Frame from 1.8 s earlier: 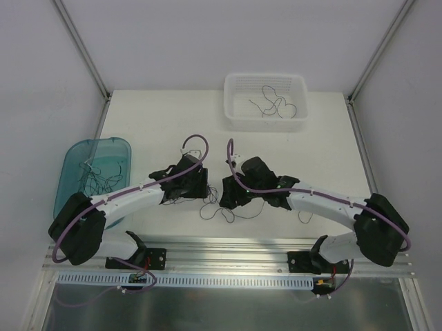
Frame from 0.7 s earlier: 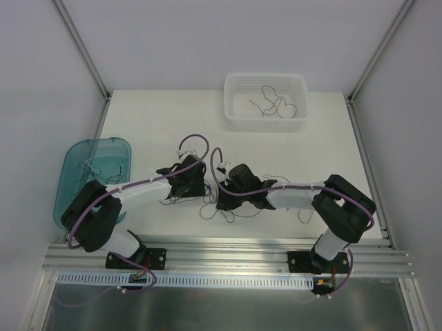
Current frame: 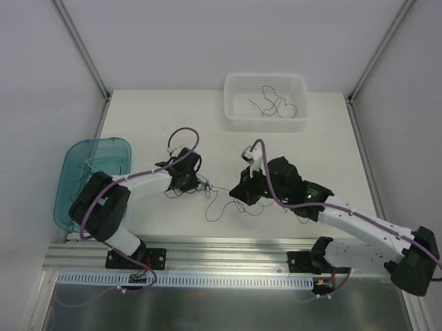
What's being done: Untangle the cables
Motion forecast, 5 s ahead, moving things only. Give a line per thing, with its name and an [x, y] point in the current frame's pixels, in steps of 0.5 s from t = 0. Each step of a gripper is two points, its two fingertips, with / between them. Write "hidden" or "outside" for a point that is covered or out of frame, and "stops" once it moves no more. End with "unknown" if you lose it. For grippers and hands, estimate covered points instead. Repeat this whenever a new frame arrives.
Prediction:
thin purple cable: [195, 188] [190, 185] [186, 184] [186, 187] [188, 192] [186, 193] [183, 193] [189, 197] [195, 201] stops
thin dark cable: [275, 201] [279, 199] [281, 201] [280, 207] [281, 206] [289, 199] [301, 196] [296, 204] [288, 211] stops
thin dark cable: [220, 200] [226, 189] [222, 184] [213, 190] [216, 197] [215, 196] [214, 192] [218, 194] [221, 200] stops
robot's left gripper: [194, 186]/[195, 185] [189, 184]/[190, 184] [177, 184]/[177, 184] [175, 186]/[175, 186] [178, 192]/[179, 192] [174, 193]/[175, 193] [167, 193]/[168, 193] [180, 194]/[180, 194] [190, 199]/[191, 199] stops
robot's right gripper: [230, 193]/[230, 193] [279, 170]/[279, 170] [337, 162]/[337, 162] [290, 174]/[293, 172] [250, 200]/[266, 194] [284, 175]/[284, 175] [351, 160]/[351, 160] [287, 177]/[299, 180] [236, 189]/[245, 186] [214, 206]/[219, 205] [209, 208]/[213, 208]

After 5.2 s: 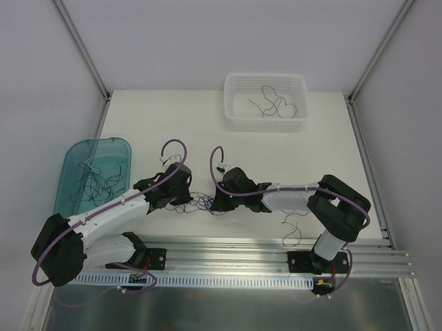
thin purple cable: [198, 202] [222, 185] [235, 183] [236, 191] [236, 197] [235, 197] [235, 197] [234, 198] [232, 198] [232, 196] [239, 168]
thin dark cable: [220, 202] [240, 181] [268, 173] [266, 184] [260, 199] [257, 200] [255, 202] [253, 204] [247, 202] [245, 200] [259, 173]
robot's left gripper: [189, 197]/[190, 197] [169, 188]/[169, 187] [166, 193]/[166, 193] [165, 192]/[166, 192] [182, 189]/[201, 189] [204, 195]/[224, 192] [205, 195]/[220, 185] [210, 189]/[211, 189] [209, 164]/[210, 164] [207, 161]/[207, 161] [170, 132]/[171, 132]
robot's right gripper: [211, 208]/[211, 208] [262, 175]/[262, 175] [323, 142]/[323, 142] [289, 167]/[289, 167] [273, 190]/[273, 190] [267, 208]/[267, 208] [258, 210]/[265, 209] [251, 205]/[269, 201] [239, 193]/[258, 194] [238, 197]/[245, 199] [265, 174]/[265, 174]

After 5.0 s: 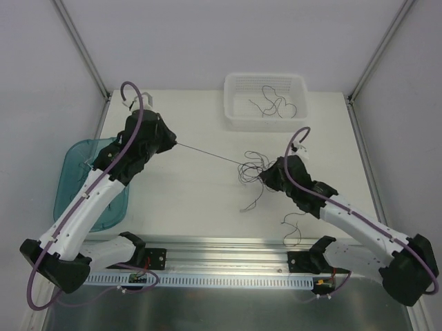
thin purple cable: [239, 168] [246, 178] [238, 210] [229, 211] [221, 209] [216, 202] [204, 199] [191, 200] [188, 197] stops
thin dark cable: [293, 210] [296, 214] [293, 216] [292, 216] [291, 215] [290, 214] [288, 210] [287, 206] [295, 209] [302, 213] [298, 218]
thin dark cable: [259, 172] [267, 189] [259, 203] [255, 203] [250, 200] [247, 191] [253, 178] [271, 171] [282, 181] [282, 188] [261, 198]
robot's left gripper: [172, 135]/[173, 134] [175, 136]/[175, 136] [189, 197]/[208, 196] [225, 196]/[237, 201] [233, 197]/[233, 197] [216, 188]/[217, 188] [190, 188]/[191, 188] [171, 197]/[171, 196] [166, 195]/[167, 194] [164, 194]/[180, 187] [174, 185]/[195, 181]
robot's right gripper: [263, 175]/[263, 175] [275, 183]/[276, 183] [258, 204]/[258, 204] [249, 203]/[249, 203] [253, 199]/[253, 199] [269, 193]/[269, 193] [294, 176]/[294, 176] [323, 141]/[323, 141] [377, 124]/[377, 124] [299, 178]/[299, 178] [296, 211]/[308, 215]

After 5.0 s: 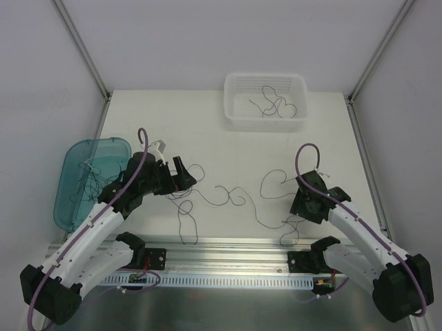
thin dark cable: [298, 219] [298, 219] [298, 218] [304, 171] [272, 179] [259, 199] [257, 207] [256, 209] [250, 207] [241, 179] [188, 131]
thin dark cable: [260, 199] [261, 199] [261, 199] [277, 180] [250, 188] [241, 213] [241, 219] [242, 219] [238, 216] [238, 195] [186, 144]
robot's left gripper: [175, 185]/[195, 180] [172, 175]/[194, 176] [170, 183]/[192, 185] [175, 187]/[195, 188] [195, 172]/[214, 182] [216, 161]/[232, 175] [235, 172]/[247, 186] [244, 183]/[248, 188] [246, 185]/[246, 185] [237, 152]/[238, 153] [178, 98]/[179, 98]
robot's right gripper: [295, 212]/[309, 218] [296, 210]/[315, 223] [304, 218]/[308, 221] [312, 160]/[312, 160] [272, 159]/[272, 159] [254, 183]/[254, 183] [250, 190]/[250, 190] [249, 192]/[249, 192] [249, 193]/[252, 189] [266, 200]/[281, 179] [275, 202]/[294, 185]

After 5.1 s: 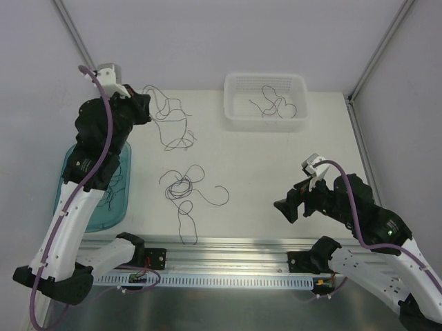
thin dark cable: [173, 118] [100, 152] [106, 170] [108, 173] [114, 172] [114, 172] [113, 171] [110, 173] [107, 176] stops
thin dark cable: [172, 130] [102, 162] [105, 179] [106, 181] stops
robot's left gripper: [149, 95]/[150, 95] [62, 127]/[63, 126] [79, 181]/[80, 180] [64, 194]/[80, 171] [67, 190]/[83, 167] [102, 157]/[128, 146] [127, 160]/[148, 152] [122, 167]/[129, 163] [93, 186]/[94, 185] [78, 203]/[87, 193] [66, 200]/[82, 177]
robot's right gripper: [275, 202]/[294, 186] [269, 203]/[287, 187] [264, 209]/[281, 193] [263, 212]/[279, 196] [261, 212]/[278, 197] [257, 207]/[273, 193] [253, 212]/[269, 199] [254, 216]/[269, 201] [256, 219]/[270, 203] stops

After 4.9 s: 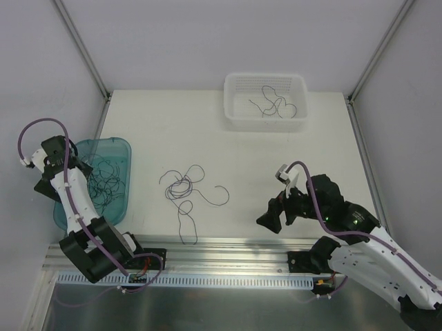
robot's left gripper: [65, 201]/[82, 179] [79, 181]/[94, 158] [115, 163]/[127, 152] [125, 167]/[132, 161] [120, 179]/[125, 171] [117, 177]/[122, 168] [118, 164]/[127, 155] [121, 167]/[130, 161] [121, 165]/[130, 162] [124, 161]/[134, 158] [125, 162]/[132, 160]

